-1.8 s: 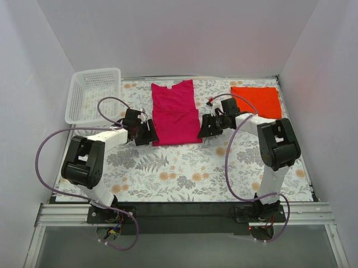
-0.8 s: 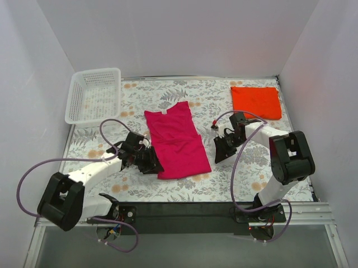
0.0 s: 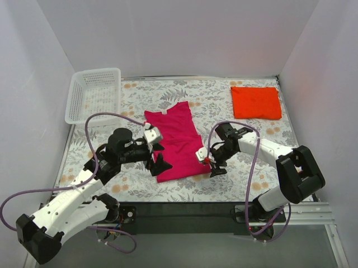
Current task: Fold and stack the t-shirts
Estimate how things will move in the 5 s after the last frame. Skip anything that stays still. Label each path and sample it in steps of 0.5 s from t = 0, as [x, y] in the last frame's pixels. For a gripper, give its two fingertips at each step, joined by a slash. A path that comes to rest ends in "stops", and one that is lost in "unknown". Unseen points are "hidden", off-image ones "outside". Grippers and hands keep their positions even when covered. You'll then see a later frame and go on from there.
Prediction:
magenta t-shirt: [177, 143] [177, 143] [177, 143] [176, 144] [176, 145] [175, 136] [175, 130] [173, 125] [172, 125] [171, 124] [169, 123]
robot's left gripper: [165, 149]/[173, 166] [164, 171]/[167, 189] [163, 174]/[165, 187] [168, 176]/[168, 179] [165, 180]/[166, 183] [161, 154]/[162, 156] [156, 124]/[157, 126] [154, 112]/[155, 114] [152, 114]/[154, 116] [149, 114]/[150, 116] [141, 90]/[155, 95]
robot's right gripper: [210, 176]/[203, 164] [210, 175]/[205, 164] [209, 175]/[205, 165] [206, 170]/[205, 166] [207, 169]/[207, 167] [198, 141]/[198, 141] [189, 113]/[189, 112] [188, 103]/[188, 103] [187, 102]/[188, 101] [182, 101]/[186, 98] [185, 105]/[189, 101]

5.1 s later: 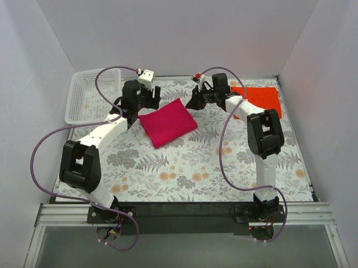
magenta t-shirt: [168, 123] [167, 123] [166, 124] [164, 124] [167, 126] [181, 135] [187, 139] [188, 138] [192, 134] [196, 130] [204, 123]
robot's left gripper: [148, 94]/[160, 98] [158, 121]/[168, 119] [148, 125]/[157, 121] [138, 117]/[151, 114] [133, 132]/[146, 129] [146, 141]/[156, 138] [172, 143]/[180, 141] [173, 151]/[181, 149] [173, 151]/[181, 148] [169, 149]/[180, 147] [156, 129]/[169, 131]
robot's right gripper: [185, 107]/[186, 105] [177, 112]/[179, 112] [182, 106]/[188, 106] [180, 113]/[188, 110] [176, 122]/[179, 120] [199, 138]/[201, 137] [207, 131]/[215, 129] [196, 126]/[203, 125] [193, 127]/[198, 127] [199, 128]/[200, 128] [211, 114]/[211, 114]

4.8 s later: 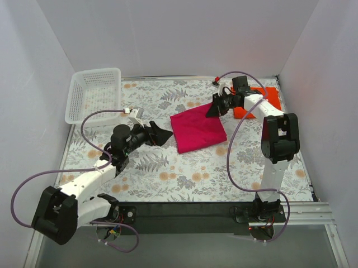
magenta t-shirt: [198, 128] [212, 116] [227, 104] [234, 101] [238, 100] [241, 99] [244, 98] [248, 96] [251, 94] [254, 92] [255, 92]
robot's left gripper: [160, 130]/[172, 132] [153, 134]/[166, 136] [153, 135]/[167, 138] [154, 136]/[167, 138] [154, 137]/[167, 139] [155, 137]/[168, 140] stops
robot's right gripper: [206, 116]/[207, 115] [218, 108]/[219, 107] [230, 94]/[231, 94] [237, 87]/[238, 87] [246, 87]/[247, 86] [249, 83]/[250, 82] [251, 85]/[252, 85] [257, 85]/[258, 85] [260, 83]/[261, 83] [261, 79]/[262, 79] [264, 78]/[265, 78]

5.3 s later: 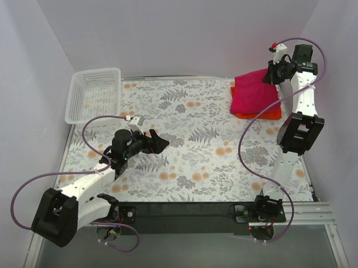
magenta t-shirt: [255, 93] [254, 92] [254, 94] [255, 99] [255, 99] [255, 99] [255, 98] [258, 98] [259, 97] [257, 98] [256, 100]
robot's right gripper: [264, 80]/[265, 80] [262, 78]/[263, 78] [264, 81]/[269, 78] [259, 94]/[269, 89] [243, 107]/[249, 101] [240, 113]/[246, 107] [243, 108]/[243, 107] [258, 95]/[259, 95] [257, 98]/[258, 97] [265, 95]/[266, 95] [247, 115]/[248, 114]

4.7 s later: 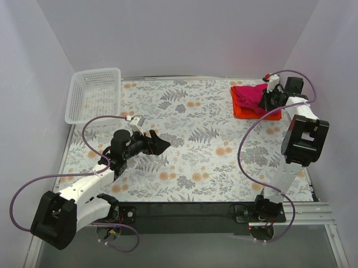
robot's left gripper: [158, 141]/[170, 143] [158, 141]/[171, 143] [159, 141]/[171, 143] [186, 123]/[194, 122] [215, 118]/[221, 114] [219, 117]/[225, 113] [208, 117]/[215, 115] [195, 108]/[204, 111] [174, 128]/[185, 132] [170, 135]/[181, 138] [170, 137]/[180, 141]
robot's right gripper: [258, 105]/[259, 105] [240, 117]/[243, 115] [246, 109]/[250, 106] [270, 109]/[276, 109] [272, 109]/[279, 109] [277, 111]/[278, 111] [280, 113]/[287, 112] [252, 87]/[261, 84] [228, 93]/[235, 90] [232, 96]/[239, 93] [231, 90]/[239, 86]

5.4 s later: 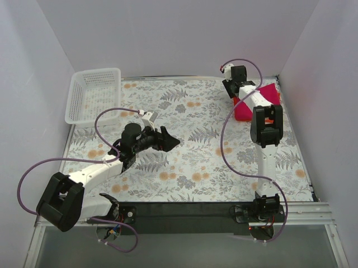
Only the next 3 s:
robot's left gripper: [169, 137]/[180, 141] [168, 137]/[179, 140] [168, 138]/[179, 141] [168, 138]/[179, 141] [158, 133]/[172, 136] [125, 125]/[145, 124] [122, 133]/[143, 133]
robot's right gripper: [233, 94]/[240, 90] [232, 95]/[233, 94] [224, 97]/[234, 91] [232, 89]/[240, 85] [226, 114]/[235, 107] [258, 122]/[279, 118] [266, 127]/[289, 128]

